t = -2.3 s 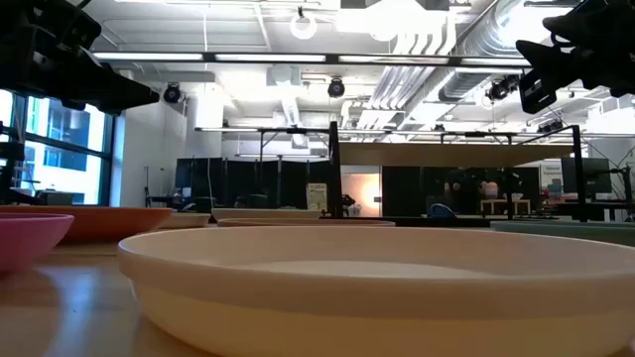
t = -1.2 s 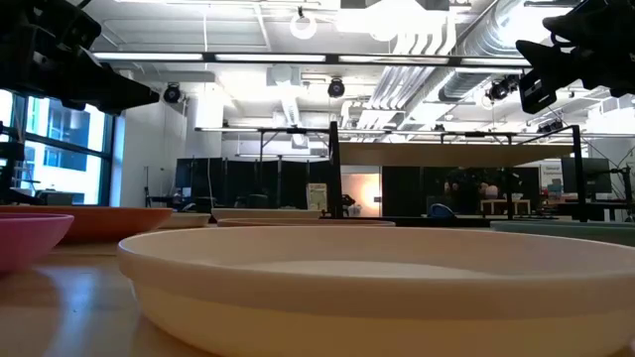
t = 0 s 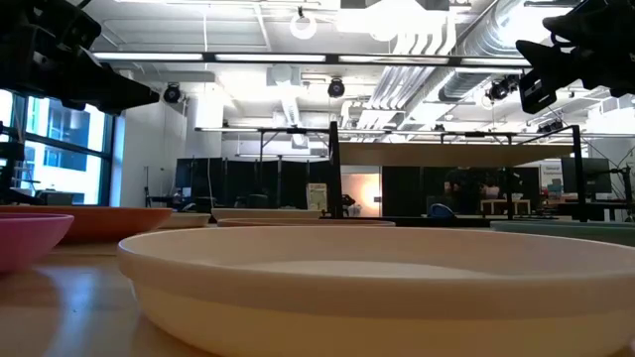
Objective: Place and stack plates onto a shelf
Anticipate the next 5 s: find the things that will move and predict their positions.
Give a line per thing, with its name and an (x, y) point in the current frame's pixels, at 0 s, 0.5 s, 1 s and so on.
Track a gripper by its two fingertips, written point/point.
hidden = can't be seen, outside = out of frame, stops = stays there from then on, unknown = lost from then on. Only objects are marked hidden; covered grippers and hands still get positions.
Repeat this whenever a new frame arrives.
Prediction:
robot's left gripper: (157, 97)/(150, 92) (157, 97)/(150, 92) (158, 96)/(150, 93) (164, 90)/(162, 75) (164, 93)/(164, 78) (152, 13)/outside outside outside outside outside outside
robot's right gripper: (542, 27)/(520, 46) (542, 27)/(520, 46) (542, 27)/(520, 46) (542, 27)/(520, 46) (513, 35)/(499, 52) (506, 11)/(500, 30) outside/(491, 6) outside outside outside/(465, 8) (489, 61)/(495, 84)

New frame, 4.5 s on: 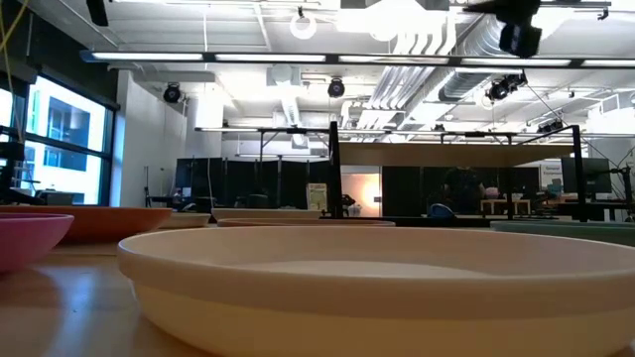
green plate: (583, 238) (583, 238) (583, 238) (583, 238) (583, 238) (583, 238) (589, 239) (579, 223) (557, 187) (534, 140) (511, 93)
robot's right gripper: outside/(465, 8) (489, 61)/(495, 84) (517, 135)/(529, 151) (540, 200)/(553, 208) (554, 236)/(567, 239) (560, 247)/(573, 248) (567, 246)/(568, 247) (553, 220)/(553, 220) (514, 167)/(514, 167) (498, 128)/(498, 128) (476, 47)/(476, 47)

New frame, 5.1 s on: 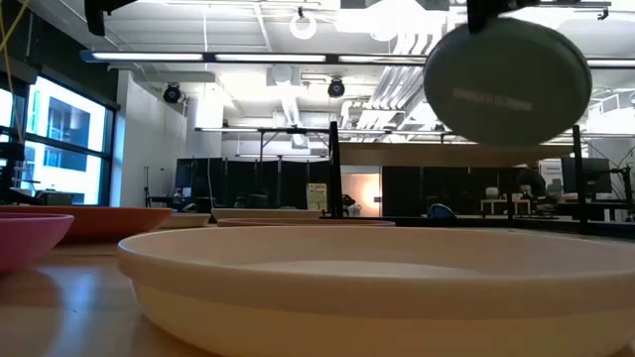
green plate: (507, 83) (481, 76) (467, 79) (466, 82) (476, 90) (491, 110) (495, 128) (497, 132) (499, 135) (500, 139) (500, 140)
robot's left gripper: outside outside outside outside outside outside outside outside outside outside (188, 2)/outside
robot's right gripper: (477, 36)/(477, 36) (457, 30)/(457, 30) (449, 52)/(449, 52) (452, 60)/(452, 60) (456, 64)/(456, 64) (491, 95)/(491, 95) (492, 121)/(492, 121) (491, 126)/(491, 126) (490, 128)/(491, 128) (480, 128)/(482, 129) (476, 123)/(479, 125)

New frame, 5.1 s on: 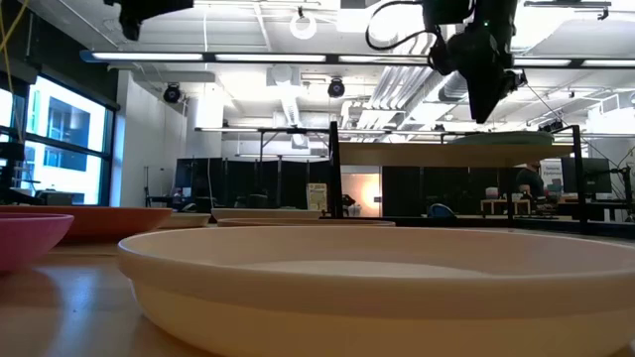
salmon pink plate: (307, 232) (307, 232) (307, 232) (307, 232) (307, 232) (307, 232) (308, 232) (306, 232) (291, 231) (293, 210) (310, 166)
robot's left gripper: (195, 2)/outside (221, 31)/(220, 19) (236, 97)/(232, 91) (244, 154)/(236, 153) (239, 193)/(228, 196) (232, 203)/(216, 210) (228, 221)/(211, 229) (248, 235)/(232, 245) (233, 242)/(232, 243) (248, 213)/(248, 213) (261, 172)/(261, 172)
robot's right gripper: (476, 120)/(480, 123) (474, 102)/(478, 107) (456, 88)/(460, 95) (446, 84)/(450, 92) (443, 87)/(448, 94) (443, 87)/(448, 94) (442, 87)/(446, 94) (439, 86)/(443, 93) (438, 86)/(443, 93) (436, 85)/(441, 92) (424, 86)/(431, 93)

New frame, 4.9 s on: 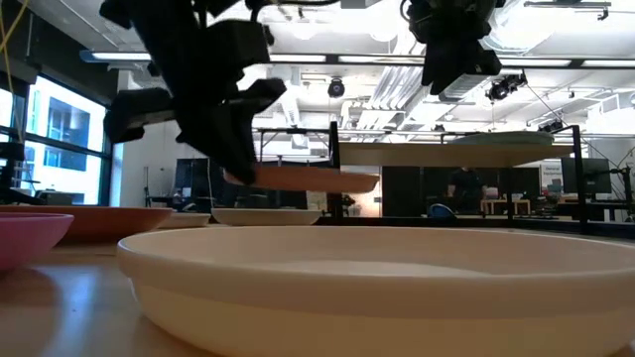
salmon pink plate: (302, 179) (341, 110) (347, 100) (353, 90) (359, 83) (361, 88) (363, 92) (367, 96) (382, 93) (398, 90) (435, 90)
robot's left gripper: (256, 181)/(256, 181) (303, 118)/(303, 118) (317, 97)/(317, 97) (323, 92)/(323, 92) (327, 88)/(325, 90) (328, 91)/(326, 93) (321, 106)/(318, 107) (323, 103)/(316, 108) (322, 57)/(319, 65) (296, 20)/(296, 25) (274, 21)/(273, 26)
robot's right gripper: (426, 87)/(432, 93) (418, 84)/(425, 91) (409, 80)/(416, 87) (409, 82)/(415, 87) (411, 84)/(411, 84) (412, 87)/(412, 87) (412, 87)/(412, 87) (415, 91)/(415, 91) (422, 99)/(422, 99) (440, 87)/(440, 87) (480, 80)/(480, 80)

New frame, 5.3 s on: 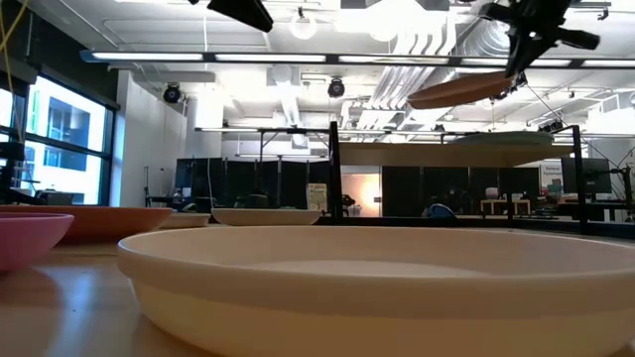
green plate: (500, 140) (500, 140) (500, 140) (500, 140) (500, 140) (500, 140) (499, 140) (498, 140) (496, 140) (489, 140) (482, 140)
salmon pink plate: (461, 90) (481, 101) (493, 111) (493, 115) (494, 117) (495, 118) (495, 119) (494, 119) (493, 119) (488, 125) (483, 131)
robot's right gripper: (508, 80)/(508, 80) (527, 85)/(528, 85) (536, 95)/(536, 95) (537, 99)/(537, 99) (538, 99)/(538, 99) (542, 100)/(542, 100) (540, 100)/(540, 100) (541, 100)/(541, 100) (539, 100)/(539, 100) (526, 114)/(533, 114) (509, 110)/(520, 112)

